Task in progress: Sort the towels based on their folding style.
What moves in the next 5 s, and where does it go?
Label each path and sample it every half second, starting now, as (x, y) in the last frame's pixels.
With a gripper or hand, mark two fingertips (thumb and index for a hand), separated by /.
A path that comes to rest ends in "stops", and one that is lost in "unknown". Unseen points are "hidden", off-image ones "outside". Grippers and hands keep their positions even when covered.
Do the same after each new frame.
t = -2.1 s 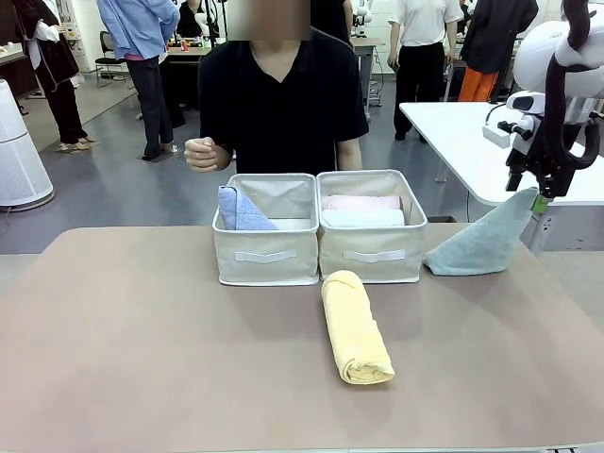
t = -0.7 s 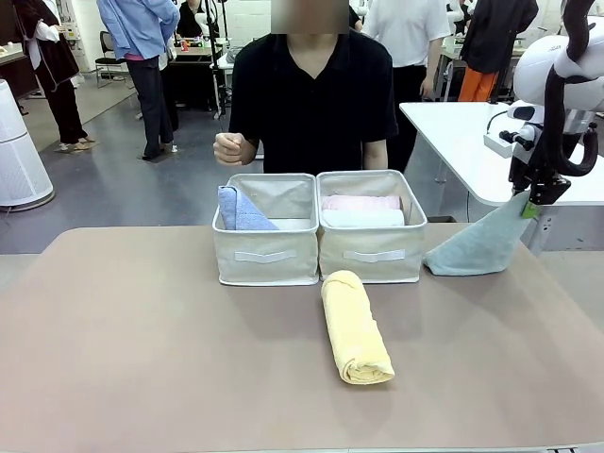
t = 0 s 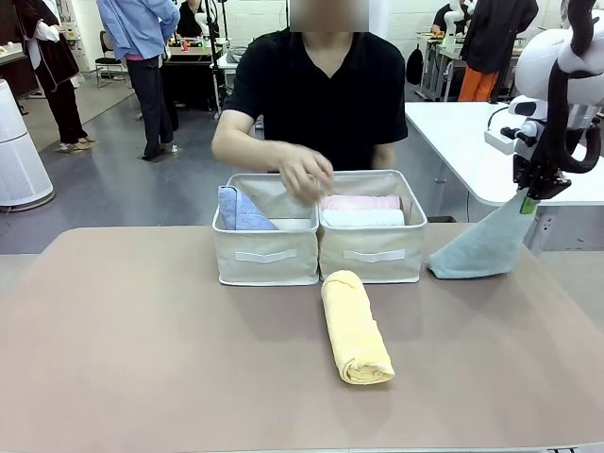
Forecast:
rolled yellow towel: (357, 328) (357, 328) (364, 330) (391, 220) (404, 134) (383, 167) (369, 197) (368, 203) (368, 211) stops
triangular folded teal towel: (487, 243) (546, 210) (557, 199) (555, 199) (554, 198) (554, 198) (554, 198) (554, 198) (554, 198) (549, 196) (493, 161)
human hand: (329, 177)/(330, 191) (375, 304)/(343, 331) (377, 308)/(337, 350) (388, 206)/(378, 230) (392, 128)/(409, 136) (382, 157)/(401, 168) (381, 182)/(400, 193) (396, 186)/(413, 196) (401, 200)/(414, 217) (363, 178)/(370, 190) (304, 143)/(301, 149)
robot's right gripper: (522, 208)/(527, 212) (587, 163)/(593, 168) outside outside outside outside outside outside outside outside (547, 97)/(552, 102)

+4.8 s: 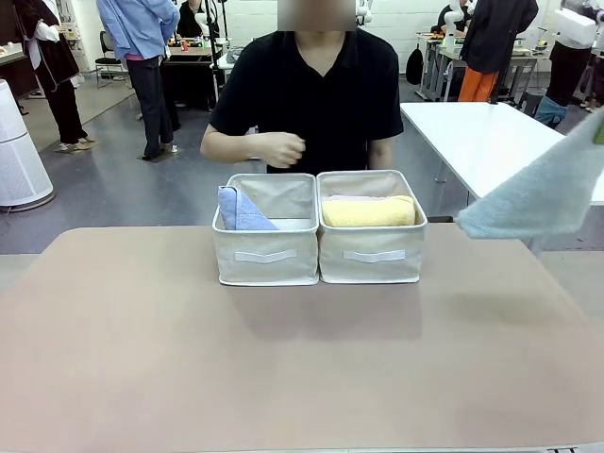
triangular folded teal towel: (542, 192) (421, 114) (396, 126) (372, 137) (332, 134) (307, 140) (292, 150) (284, 167) (283, 180) (283, 190) (285, 202)
robot's right gripper: (593, 133)/(599, 138) (464, 65)/(467, 69) (410, 91)/(412, 94) (410, 92)/(412, 95) (361, 91)/(363, 96) (333, 95)/(334, 100) (318, 106)/(318, 110) (306, 126)/(306, 131) (303, 144)/(304, 148) (301, 155)/(302, 160) (302, 168)/(303, 172)

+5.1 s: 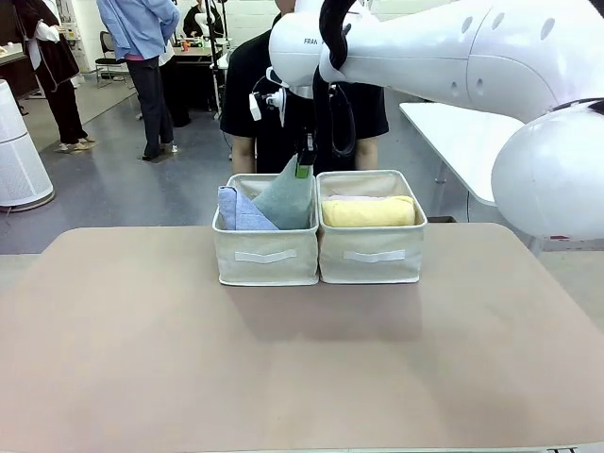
triangular folded teal towel: (285, 205) (285, 209) (286, 213) stops
robot's right gripper: (302, 171)/(303, 175) (302, 185)/(303, 189) (300, 188)/(302, 191) (301, 197)/(302, 201) (299, 204)/(301, 207) (297, 197)/(303, 209) (296, 191)/(304, 207) (294, 178)/(303, 195) (334, 135)/(340, 147) (406, 142)/(408, 158) (490, 143)/(490, 167)

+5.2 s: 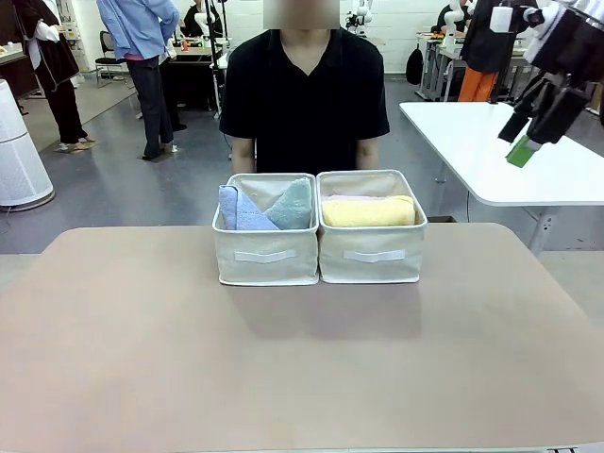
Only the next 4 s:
robot's right gripper: (509, 142)/(517, 164) (514, 141)/(525, 162) (514, 139)/(526, 159) (595, 99)/outside outside stops

